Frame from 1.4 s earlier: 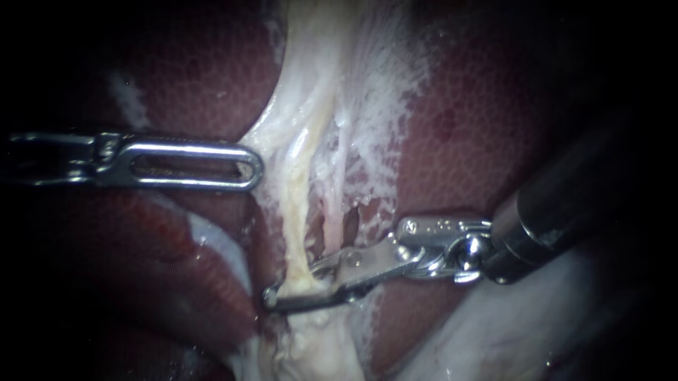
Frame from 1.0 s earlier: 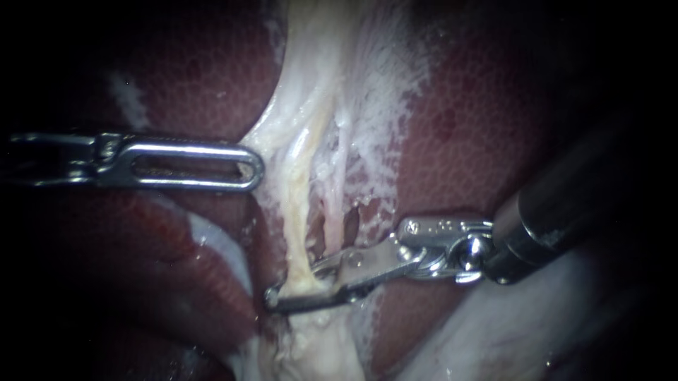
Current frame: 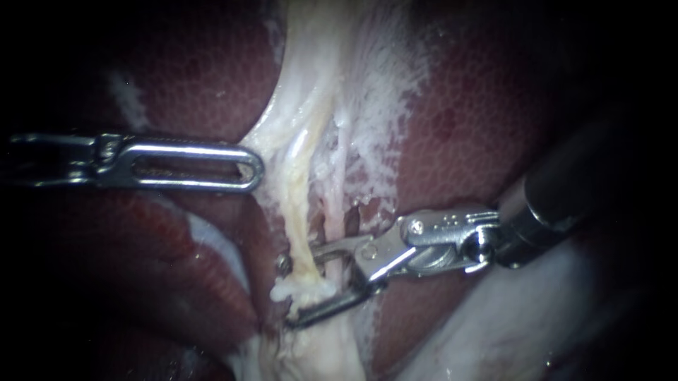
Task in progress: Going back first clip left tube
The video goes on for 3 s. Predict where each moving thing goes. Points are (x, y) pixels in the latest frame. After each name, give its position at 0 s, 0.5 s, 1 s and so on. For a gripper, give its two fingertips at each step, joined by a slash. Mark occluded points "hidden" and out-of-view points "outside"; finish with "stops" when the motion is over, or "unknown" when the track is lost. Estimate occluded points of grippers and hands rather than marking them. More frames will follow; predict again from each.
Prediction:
gallbladder neck with yellowish duct: (301, 143) (301, 144) (301, 145) (303, 147) (304, 148) (314, 153) (319, 155)
left gripper: (263, 169)/(257, 173) (263, 170)/(257, 173) (264, 171)/(258, 174) (266, 173)/(260, 175) (269, 174)/(262, 176) (294, 190)/(286, 191) (304, 192)/(297, 195)
right gripper: (279, 262)/(288, 323) (308, 245)/(326, 308) (369, 215)/(382, 284) (421, 175)/(432, 250) (433, 168)/(446, 246) stops

